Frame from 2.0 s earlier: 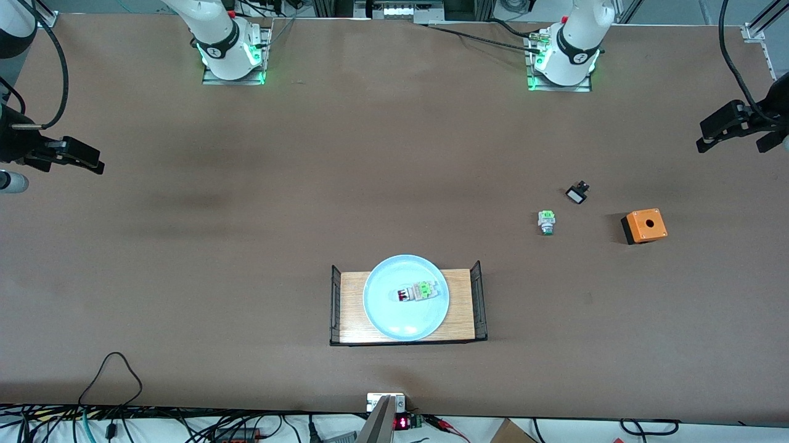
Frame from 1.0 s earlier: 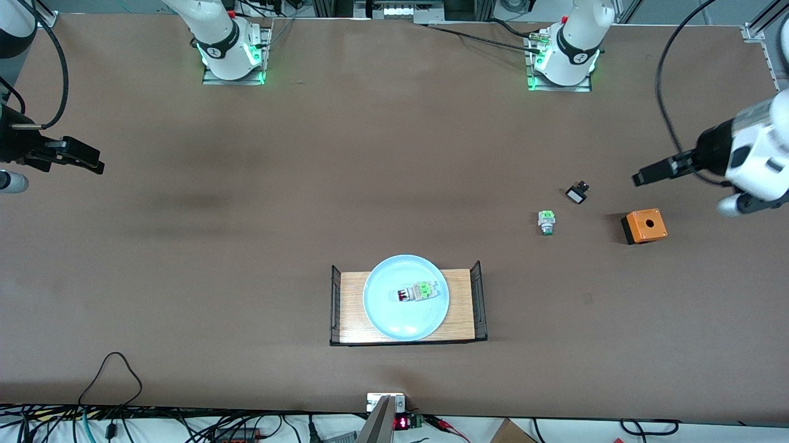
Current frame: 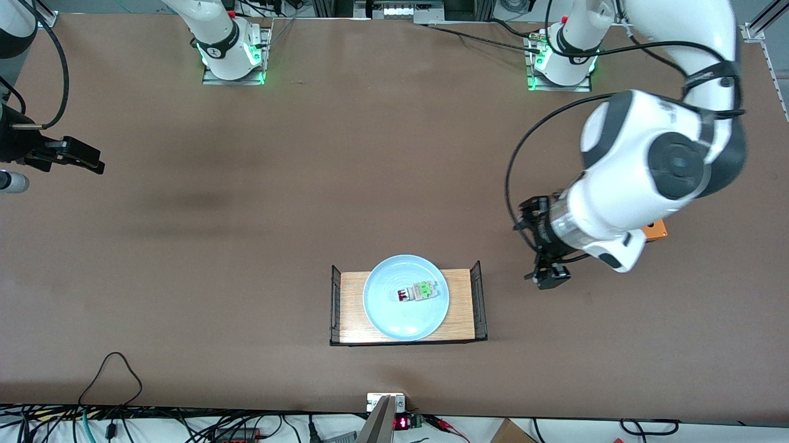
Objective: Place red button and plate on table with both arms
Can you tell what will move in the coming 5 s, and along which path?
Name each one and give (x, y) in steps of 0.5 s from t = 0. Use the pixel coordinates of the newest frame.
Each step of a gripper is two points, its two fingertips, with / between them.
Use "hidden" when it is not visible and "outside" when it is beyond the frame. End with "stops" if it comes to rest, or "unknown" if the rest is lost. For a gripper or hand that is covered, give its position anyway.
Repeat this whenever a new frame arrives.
red push button with white and green body: (419, 292) (419, 292) (419, 292) (419, 292) (419, 292) (423, 293) (445, 290) (489, 285) (550, 279) (599, 273) (620, 276)
robot's left gripper: (529, 275)/(519, 230) (475, 280)/(457, 240) (439, 296)/(427, 258) (430, 310)/(422, 274) (425, 308)/(420, 280) (421, 304)/(420, 288) (433, 303)/(436, 285) (506, 296)/(513, 278) (557, 289)/(570, 276) (596, 281)/(611, 274) (615, 281)/(630, 279)
robot's right gripper: (51, 167)/(100, 170) (51, 167)/(100, 169) (50, 167)/(99, 169) (50, 167)/(99, 169) (50, 167)/(99, 169) (50, 167)/(99, 169) (51, 167)/(99, 169) (54, 169)/(102, 171) (71, 169)/(118, 171) (169, 173)/(210, 184) (264, 192)/(299, 209)

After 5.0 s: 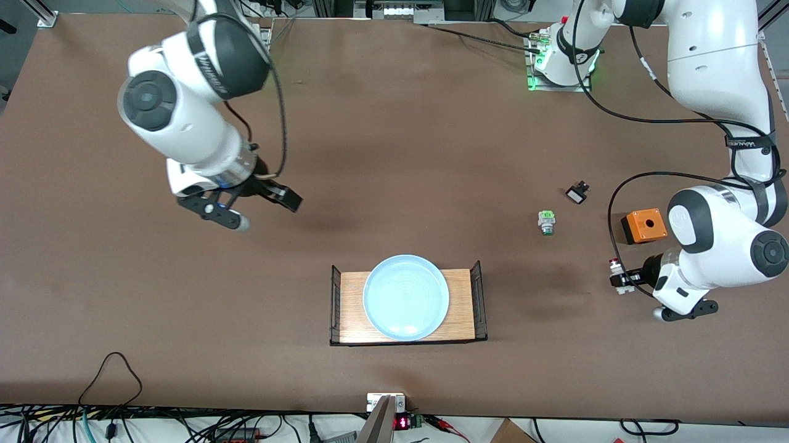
light blue plate: (406, 297) (406, 297) (406, 297) (406, 297) (406, 297) (406, 297) (406, 296) (406, 294) (407, 291) (399, 284) (351, 269)
robot's left gripper: (613, 282)/(628, 279) (610, 278)/(624, 278) (602, 278)/(616, 278) (601, 284)/(631, 285) (629, 272)/(665, 271) (651, 251)/(693, 246) (679, 224)/(724, 216) (699, 195)/(747, 187) (698, 172)/(750, 170) (700, 160)/(754, 163) (692, 150)/(749, 154)
robot's right gripper: (256, 191)/(292, 207) (313, 204)/(341, 226) (347, 222)/(366, 249) (359, 241)/(375, 266) (364, 244)/(379, 269) (369, 249)/(383, 273) (374, 255)/(383, 271) (377, 259)/(382, 268) (384, 260)/(384, 261) (382, 249)/(383, 250) (321, 234)/(322, 235)

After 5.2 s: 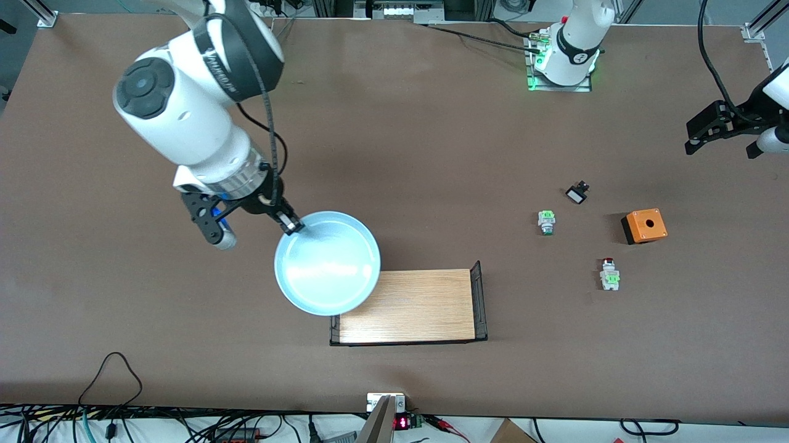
light blue plate: (327, 263) (263, 244) (216, 230) (170, 217) (186, 214) (199, 217) (209, 218) stops
robot's left gripper: (689, 150)/(746, 154) (696, 149)/(752, 152) (692, 149)/(748, 152) (690, 150)/(746, 153) (688, 150)/(744, 153) (685, 150)/(741, 153) (685, 148)/(740, 152) (676, 158)/(728, 162) stops
robot's right gripper: (299, 227)/(300, 228) (217, 218)/(218, 219) (147, 203)/(148, 203) (126, 209)/(127, 209) (146, 208)/(147, 208) (165, 215)/(166, 215) (173, 209)/(174, 210) (169, 206)/(176, 206) (146, 201)/(175, 203) (108, 198)/(146, 199) (76, 179)/(121, 184)

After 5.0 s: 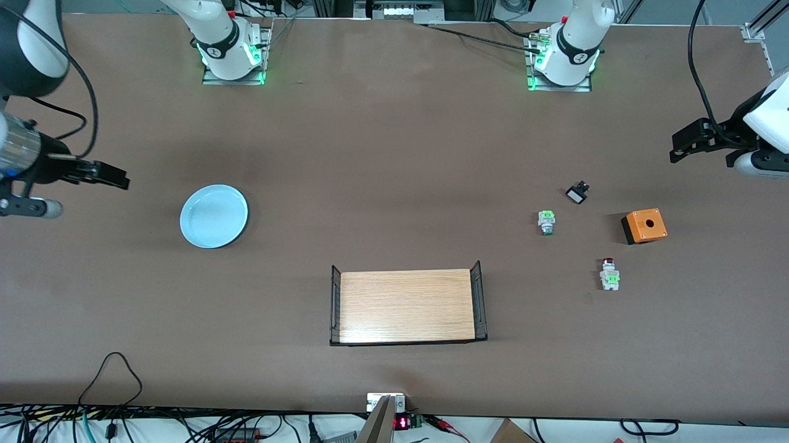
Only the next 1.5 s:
robot's right gripper: (81, 180)/(125, 185) (58, 177)/(104, 182) (57, 170)/(104, 172) (57, 167)/(104, 168)

